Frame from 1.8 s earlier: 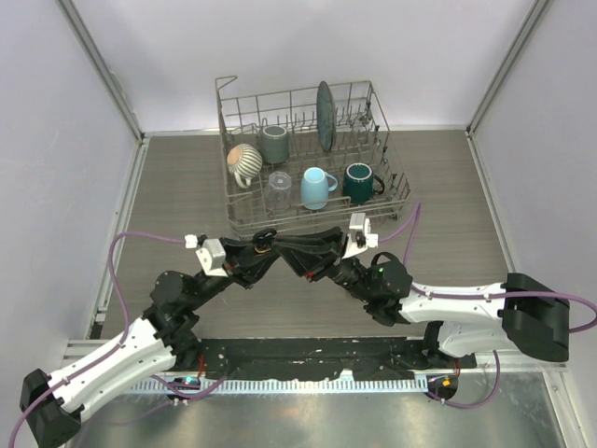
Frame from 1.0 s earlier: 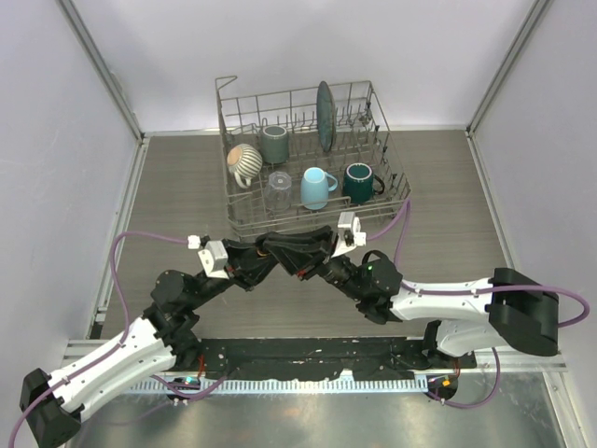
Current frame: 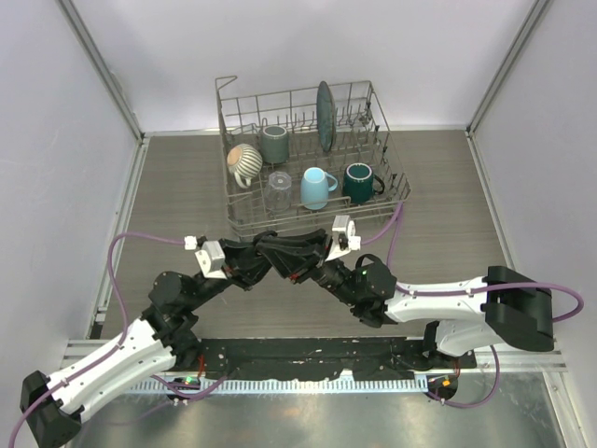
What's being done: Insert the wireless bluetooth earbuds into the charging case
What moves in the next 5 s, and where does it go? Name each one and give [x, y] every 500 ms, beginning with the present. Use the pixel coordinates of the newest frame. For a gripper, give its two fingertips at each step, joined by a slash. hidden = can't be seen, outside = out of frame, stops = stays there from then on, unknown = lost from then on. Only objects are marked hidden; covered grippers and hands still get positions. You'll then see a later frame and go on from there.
robot's right gripper: [259, 242]/[262, 236] [259, 239]/[262, 233] [258, 239]/[262, 233] [257, 241]/[260, 236] [257, 244]/[261, 239] [258, 245]/[262, 239] [257, 243]/[262, 238] [256, 242]/[261, 237] [252, 245]/[272, 228] [268, 240]/[290, 219] [287, 216]/[317, 208]

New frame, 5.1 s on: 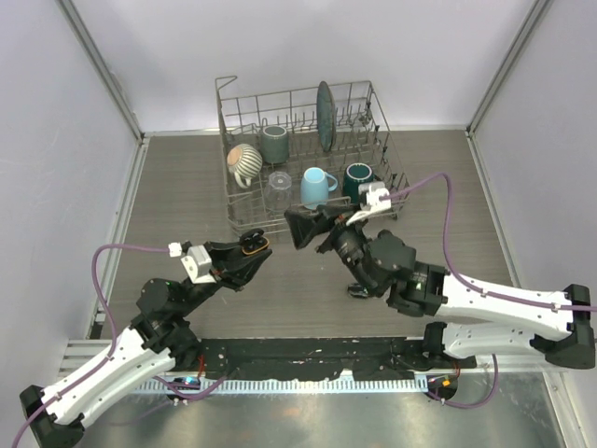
black charging case with gold trim: [254, 242] [255, 243] [264, 246] [270, 248] [273, 251] [274, 252] [278, 247] [295, 269] [309, 285] [316, 291] [320, 291]
robot's left gripper: [266, 241]/[271, 248] [266, 242]/[271, 250] [277, 247]/[281, 255] [282, 249]/[286, 258] [283, 250]/[287, 259] [282, 250]/[286, 257] [286, 250]/[291, 254] [301, 280]/[306, 282] [315, 293]/[321, 293] [321, 298]/[327, 297] [322, 297]/[328, 296]
robot's right gripper: [288, 211]/[318, 204] [312, 199]/[338, 202] [280, 213]/[307, 211] [271, 230]/[296, 225] [274, 234]/[296, 228] [280, 242]/[300, 234] [320, 228]/[346, 230] [337, 224]/[364, 230] [342, 224]/[369, 231] stops

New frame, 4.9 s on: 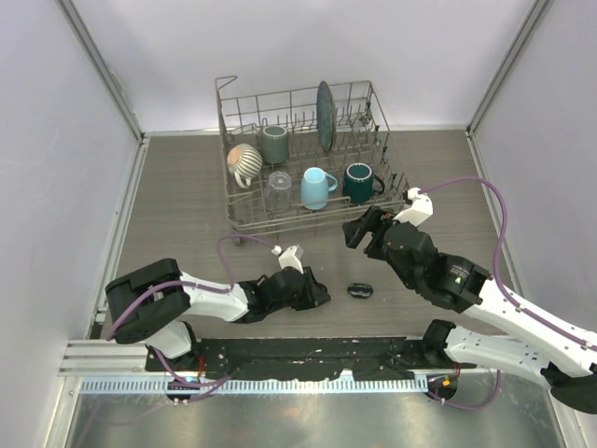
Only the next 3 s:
robot's left gripper: [323, 297]/[329, 296] [317, 296]/[326, 295] [311, 296]/[323, 293] [287, 274]/[312, 273] [250, 254]/[280, 256] [241, 253]/[274, 255] [248, 243]/[282, 244]
robot's right gripper: [345, 225]/[373, 232] [345, 225]/[373, 232] [345, 225]/[373, 233] [351, 224]/[382, 230] [373, 241]/[404, 250] [383, 254]/[410, 270] [398, 237]/[429, 247]

